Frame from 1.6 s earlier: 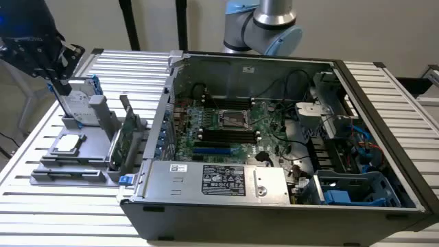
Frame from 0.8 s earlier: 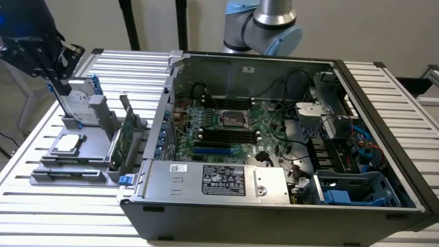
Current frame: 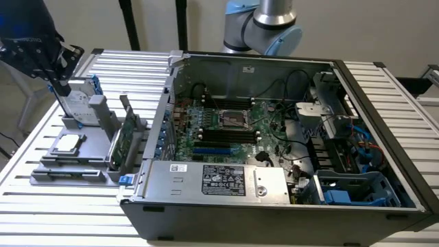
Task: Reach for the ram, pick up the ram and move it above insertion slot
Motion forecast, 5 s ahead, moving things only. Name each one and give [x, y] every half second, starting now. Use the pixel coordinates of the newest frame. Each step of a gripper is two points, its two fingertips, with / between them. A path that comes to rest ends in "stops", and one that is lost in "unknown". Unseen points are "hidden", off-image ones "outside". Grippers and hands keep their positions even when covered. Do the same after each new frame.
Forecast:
gripper: [68, 94]/[68, 94] [64, 102]/[63, 102] [57, 111]/[57, 111] [52, 117]/[51, 117] [50, 117]/[50, 117] stops

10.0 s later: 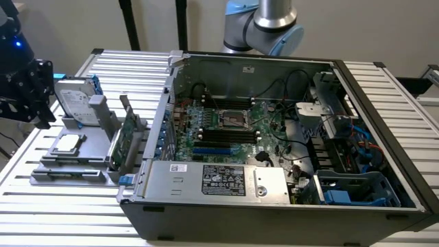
gripper: [50, 124]/[48, 127] [54, 124]/[48, 133] [55, 127]/[50, 136] [57, 130]/[51, 139] [58, 134]/[52, 142] [59, 137]/[53, 146] [59, 140]/[54, 149] [60, 143]/[55, 151] [61, 146]/[56, 154] [62, 149]/[57, 157] [63, 152]/[58, 161]

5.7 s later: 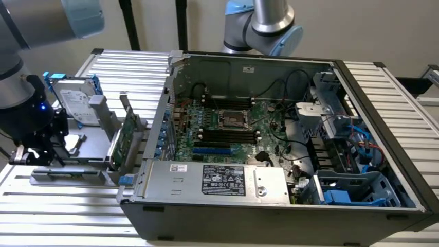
gripper: [65, 158]/[60, 167] [66, 162]/[61, 171] [68, 165]/[63, 174] [68, 167]/[64, 176] [70, 168]/[65, 177] [72, 170]/[67, 179] [73, 171]/[68, 180] [73, 172]/[68, 181] [73, 172]/[68, 181] [71, 176]/[70, 178] [71, 176]/[70, 177]

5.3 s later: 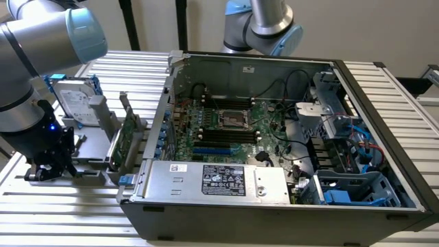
green RAM stick: [67, 175] [66, 173] [65, 172] [64, 170] [62, 167] [59, 161] [55, 154] [52, 148] [47, 141] [43, 134] [41, 128]
gripper: [71, 176]/[70, 177] [71, 176]/[70, 177] [70, 175]/[70, 176] [69, 173]/[68, 175] [67, 171]/[66, 172] [63, 165]/[62, 167] [58, 159]/[57, 160] [55, 151]/[54, 152] [52, 143]/[51, 145] [50, 135]/[49, 137] [50, 129]/[49, 131]

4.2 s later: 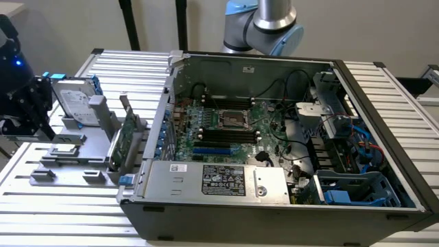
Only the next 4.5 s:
green RAM stick: [45, 138] [41, 131] [44, 126] [50, 123] [60, 120] [71, 117] [83, 114] [95, 112] [109, 111] [123, 111]
gripper: [51, 140]/[50, 142] [49, 133]/[48, 134] [52, 128]/[51, 129] [60, 125]/[59, 126] [70, 121]/[69, 123] [81, 118]/[80, 119] [94, 115]/[93, 116] [108, 112]/[107, 114] [121, 110]/[121, 112] [136, 110]/[136, 112]

